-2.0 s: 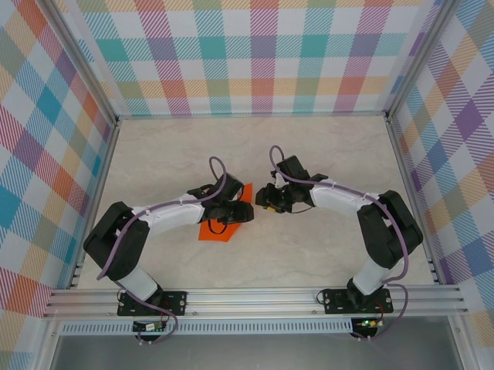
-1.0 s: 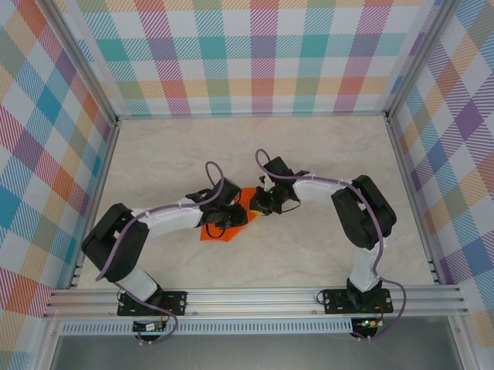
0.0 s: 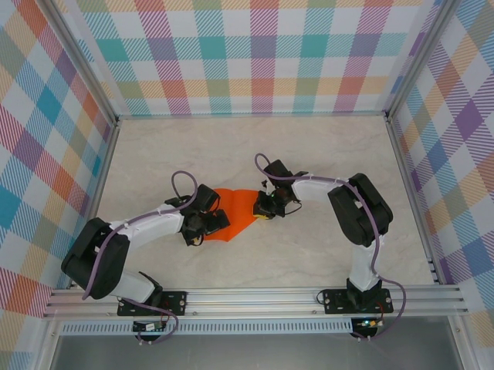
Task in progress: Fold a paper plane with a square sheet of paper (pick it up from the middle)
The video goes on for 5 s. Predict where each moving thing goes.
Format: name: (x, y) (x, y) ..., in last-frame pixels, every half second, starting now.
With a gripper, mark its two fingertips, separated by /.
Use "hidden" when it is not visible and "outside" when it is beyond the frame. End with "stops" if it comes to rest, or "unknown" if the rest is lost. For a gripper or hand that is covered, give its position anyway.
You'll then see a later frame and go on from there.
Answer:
orange paper sheet: (229, 212) (230, 211) (235, 212) (240, 212) (243, 212) (243, 213) (246, 214) (252, 217) stops
robot's left gripper: (198, 236)/(223, 225) (204, 234)/(226, 224) (216, 226)/(237, 217) (235, 215)/(252, 207) (234, 214)/(249, 207) (230, 215)/(243, 210) (235, 214)/(245, 210) (242, 215)/(251, 212) (245, 221)/(252, 219) stops
robot's right gripper: (254, 215)/(256, 216) (254, 215)/(256, 216) (255, 215)/(256, 216) (252, 209)/(255, 210) (261, 209)/(270, 216) (247, 226)/(256, 233) (255, 233)/(255, 233) (265, 233)/(266, 233) (262, 230)/(264, 232) (265, 232)/(267, 233) (255, 226)/(256, 226)

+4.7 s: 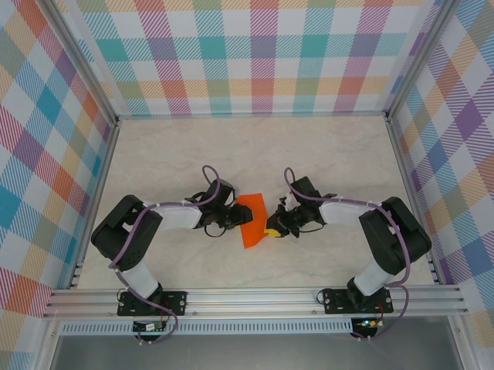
robot's left gripper: (245, 222)/(252, 219) (244, 220)/(250, 217) (243, 214)/(248, 212) (244, 215)/(249, 213) (244, 215)/(249, 213) (243, 215)/(248, 213) (243, 215)/(248, 213) (240, 212)/(245, 211) (236, 220)/(242, 218) (240, 221)/(247, 221) (237, 222)/(242, 222)
robot's right gripper: (264, 231)/(265, 232) (253, 225)/(254, 225) (253, 223)/(254, 224) (252, 222)/(252, 222) (251, 223)/(252, 223) (251, 223)/(252, 224) (250, 225)/(251, 225) (249, 224)/(251, 225) (248, 224)/(251, 225) stops

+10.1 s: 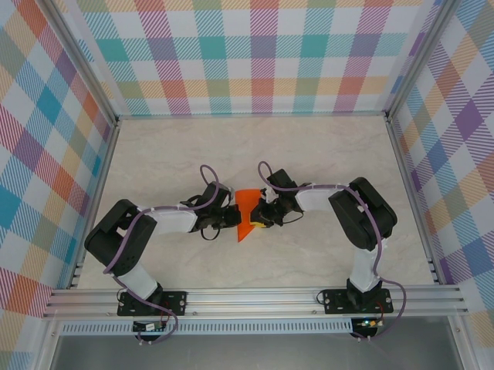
robot's right gripper: (251, 223)/(253, 224) (249, 223)/(251, 224) (243, 227)/(245, 228) (241, 231)/(242, 231) (241, 232)/(243, 232) (237, 237)/(237, 237) (237, 238)/(238, 238) (237, 237)/(237, 238) stops

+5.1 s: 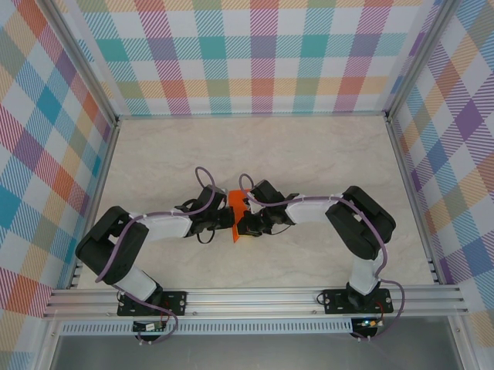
robot's left gripper: (232, 218)/(232, 218) (232, 217)/(232, 217) (233, 217)/(233, 217) (233, 217)/(233, 217) (232, 217)/(232, 217) (232, 216)/(232, 216) (232, 216)/(232, 216) (230, 216)/(233, 216) (230, 216)/(232, 215) (238, 230)/(238, 230) (238, 231)/(238, 231)
robot's right gripper: (238, 234)/(239, 234) (238, 234)/(239, 234) (238, 235)/(239, 235) (234, 233)/(236, 233) (233, 240)/(234, 240) (236, 230)/(237, 230) (243, 224)/(244, 224) stops

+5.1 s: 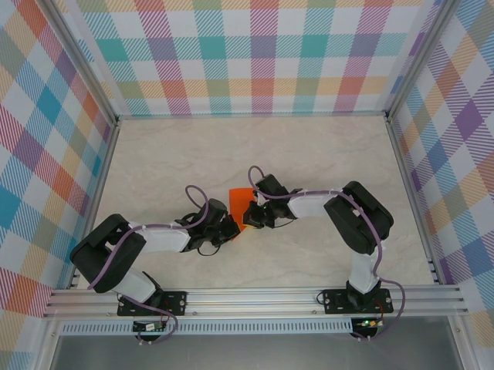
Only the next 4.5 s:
robot's left gripper: (238, 231)/(238, 231) (237, 232)/(237, 232) (237, 233)/(237, 233) (233, 233)/(233, 233) (233, 227)/(233, 227) (235, 228)/(235, 228) (238, 228)/(238, 228) (234, 231)/(234, 231) (215, 239)/(215, 239) (222, 221)/(228, 218)
robot's right gripper: (244, 223)/(245, 223) (242, 227)/(242, 227) (263, 207)/(263, 207) (243, 218)/(243, 218) (243, 224)/(244, 224) (245, 223)/(246, 223) (245, 223)/(246, 223) (246, 223)/(246, 223) (246, 223)/(246, 223) (248, 219)/(252, 220)

